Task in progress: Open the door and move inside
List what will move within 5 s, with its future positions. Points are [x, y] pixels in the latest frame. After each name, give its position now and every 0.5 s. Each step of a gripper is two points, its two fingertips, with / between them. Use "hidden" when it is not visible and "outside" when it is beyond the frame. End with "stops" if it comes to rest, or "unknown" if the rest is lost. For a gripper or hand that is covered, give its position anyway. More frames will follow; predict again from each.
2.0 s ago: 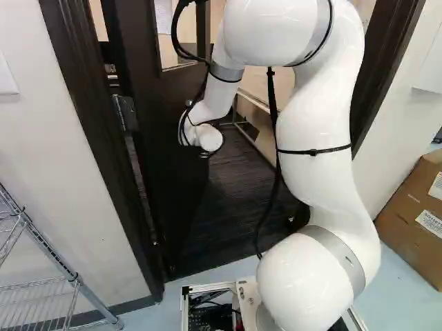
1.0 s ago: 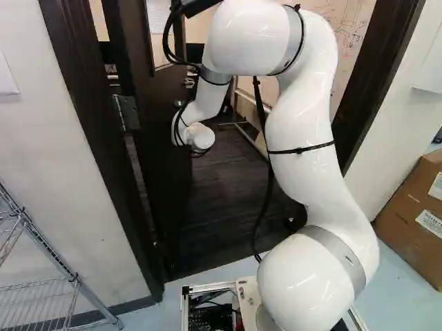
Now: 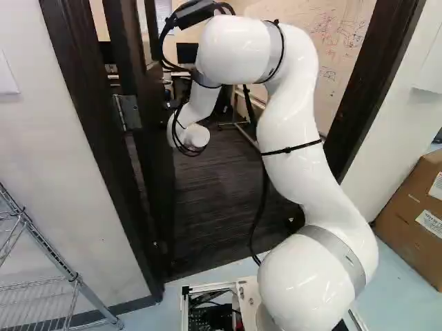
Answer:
robot's right gripper: [161, 123]/[185, 119] [157, 122]/[181, 117] [157, 122]/[180, 117] [164, 122]/[187, 117] [169, 121]/[191, 117] [173, 121]/[196, 117] [182, 121]/[206, 117] [195, 124]/[220, 121] [210, 131]/[237, 129] [221, 140]/[249, 138] [227, 147]/[256, 146]

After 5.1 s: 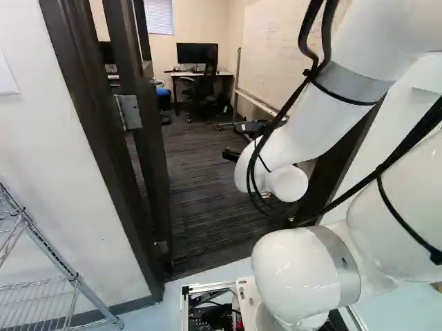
dark door with window: [141, 123] [141, 123] [140, 123] [136, 126] [129, 130] [121, 134] [115, 140] [106, 147] [92, 156] [82, 166] [77, 171]

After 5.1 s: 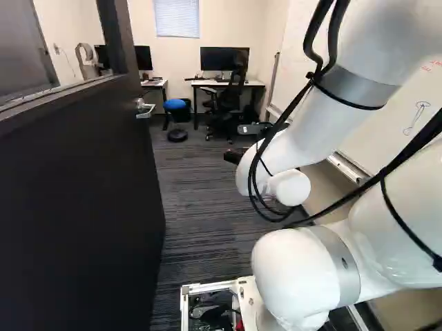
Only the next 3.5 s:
dark door with window: [77, 172] [73, 176] [69, 179] [64, 185] [54, 214] [43, 258] [33, 295] [29, 307]

